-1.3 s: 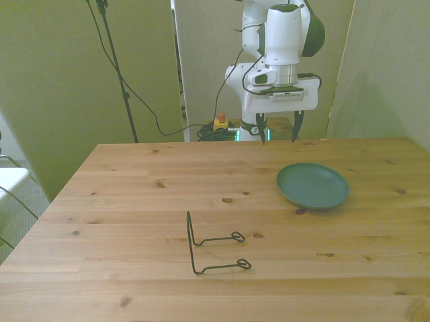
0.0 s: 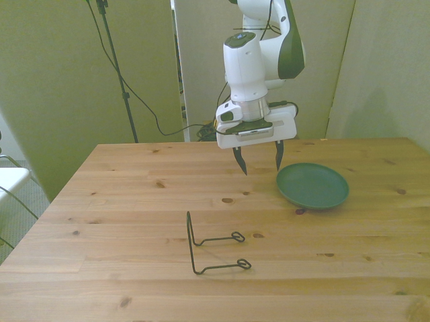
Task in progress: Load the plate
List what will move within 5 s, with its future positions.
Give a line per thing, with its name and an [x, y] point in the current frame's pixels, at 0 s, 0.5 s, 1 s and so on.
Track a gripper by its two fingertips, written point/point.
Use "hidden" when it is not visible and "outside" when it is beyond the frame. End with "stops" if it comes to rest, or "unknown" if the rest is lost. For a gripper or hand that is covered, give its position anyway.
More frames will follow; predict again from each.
green plate: [312, 186] [312, 186] [312, 186] [312, 186] [313, 186] [315, 186] [312, 183] [305, 173] [288, 155] [258, 142] [219, 160]
robot gripper: [247, 175]/[277, 170] [258, 183]/[288, 176] [266, 188]/[295, 181] [270, 189]/[297, 183] [274, 190]/[296, 185] [279, 188]/[290, 186] [277, 185]/[282, 184] [272, 170]/[276, 169] [256, 144]/[260, 142] [227, 122]/[231, 120] [187, 132]/[193, 131]

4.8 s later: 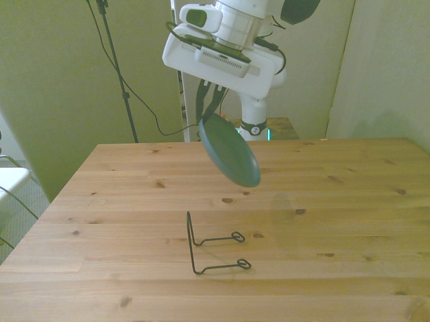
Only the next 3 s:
green plate: [229, 150] [205, 174] [208, 193] [207, 211] [205, 221] [202, 224] [199, 227]
robot gripper: [198, 125]/[203, 124] [172, 143]/[179, 142] [180, 160]/[188, 158] [180, 176]/[191, 175] [179, 186]/[190, 185] [175, 187]/[191, 189] [173, 188]/[191, 191]

